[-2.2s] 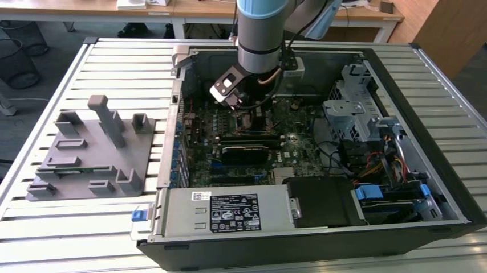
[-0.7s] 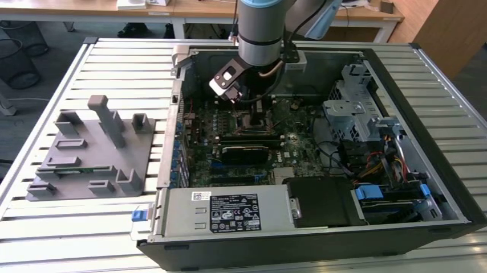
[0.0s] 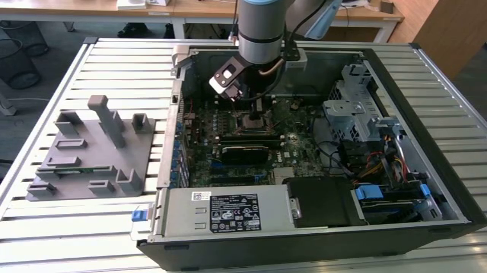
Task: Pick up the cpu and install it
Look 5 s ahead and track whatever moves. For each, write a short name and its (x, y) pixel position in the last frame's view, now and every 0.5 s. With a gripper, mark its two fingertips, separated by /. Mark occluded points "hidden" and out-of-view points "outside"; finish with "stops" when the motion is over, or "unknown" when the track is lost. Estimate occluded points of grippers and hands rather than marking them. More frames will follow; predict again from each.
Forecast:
gripper: (254, 126)/(254, 124) (254, 125)/(254, 124) (254, 124)/(254, 124) (254, 124)/(254, 124) (254, 123)/(254, 123) (254, 122)/(254, 122) (254, 121)/(254, 121) (254, 119)/(254, 119) stops

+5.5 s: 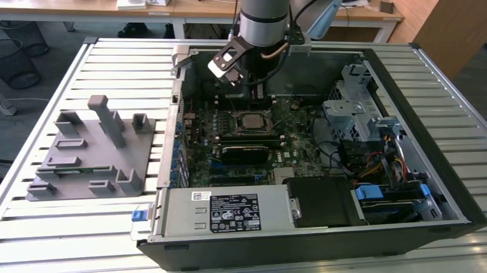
gripper: (253, 115)/(253, 115) (254, 114)/(254, 113) (254, 112)/(254, 112) (254, 111)/(254, 111) (256, 111)/(256, 111) (256, 109)/(256, 109) (256, 108)/(256, 108) (257, 108)/(257, 107) stops

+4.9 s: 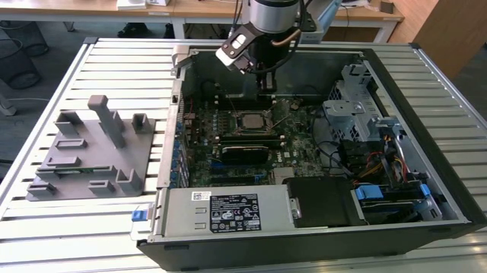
gripper: (261, 108)/(260, 107) (262, 108)/(262, 107) (263, 107)/(263, 107) (264, 107)/(264, 107) (265, 107)/(265, 107) (266, 107)/(266, 107) (268, 107)/(268, 107) (269, 108)/(269, 107) (270, 110)/(270, 109) (273, 112)/(273, 112) (277, 110)/(277, 110)

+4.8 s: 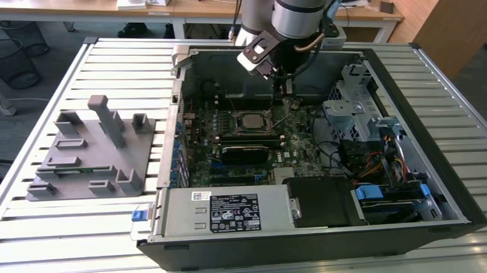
gripper: (276, 111)/(276, 111) (279, 109)/(279, 109) (282, 109)/(282, 109) (284, 109)/(284, 109) (287, 110)/(287, 109) (289, 110)/(289, 110) (292, 110)/(292, 110) (294, 111)/(294, 111) (295, 112)/(295, 112) stops

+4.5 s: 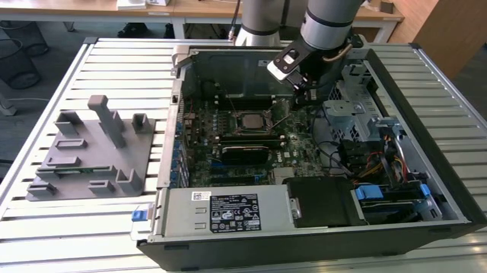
metal CPU socket cover: (279, 121) (278, 120) (277, 118) (276, 117) (274, 115) (272, 113) (270, 112) (268, 111) (266, 111) (263, 111) (258, 116)
gripper: (295, 113)/(295, 113) (295, 115)/(295, 115) (292, 116)/(292, 116) (289, 116)/(289, 116) (286, 116)/(286, 116) (284, 116)/(284, 116) (281, 116)/(281, 116) (279, 116)/(279, 116) (277, 116)/(277, 116) (274, 116)/(274, 116) (270, 116)/(270, 116)

